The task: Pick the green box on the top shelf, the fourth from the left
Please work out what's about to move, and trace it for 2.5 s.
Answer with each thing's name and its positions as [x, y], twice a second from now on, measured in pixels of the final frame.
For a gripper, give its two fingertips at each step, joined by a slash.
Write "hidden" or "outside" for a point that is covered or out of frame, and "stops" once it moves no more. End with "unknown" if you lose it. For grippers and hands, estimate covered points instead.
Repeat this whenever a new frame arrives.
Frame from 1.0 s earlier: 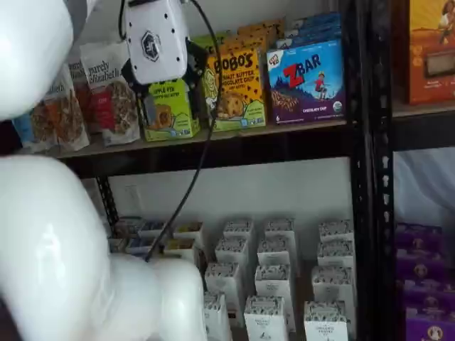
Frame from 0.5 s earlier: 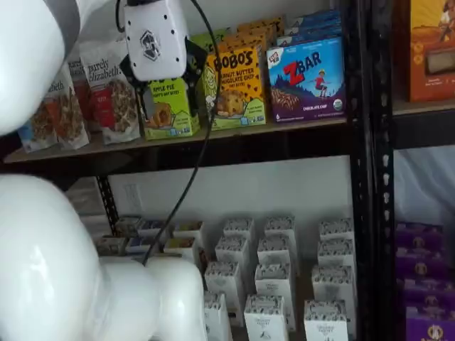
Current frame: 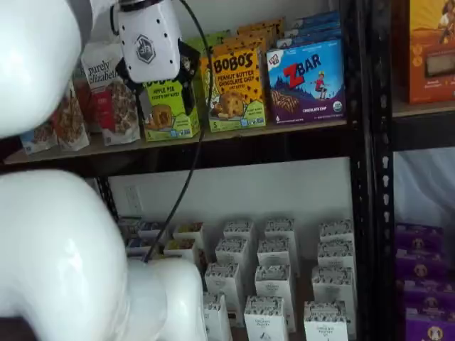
white robot gripper with black fingers: [146, 119]/[189, 114] [141, 112]/[182, 108] [137, 102]/[176, 97] [130, 90]/[169, 83] [128, 84]/[167, 76] [130, 83]/[168, 75]

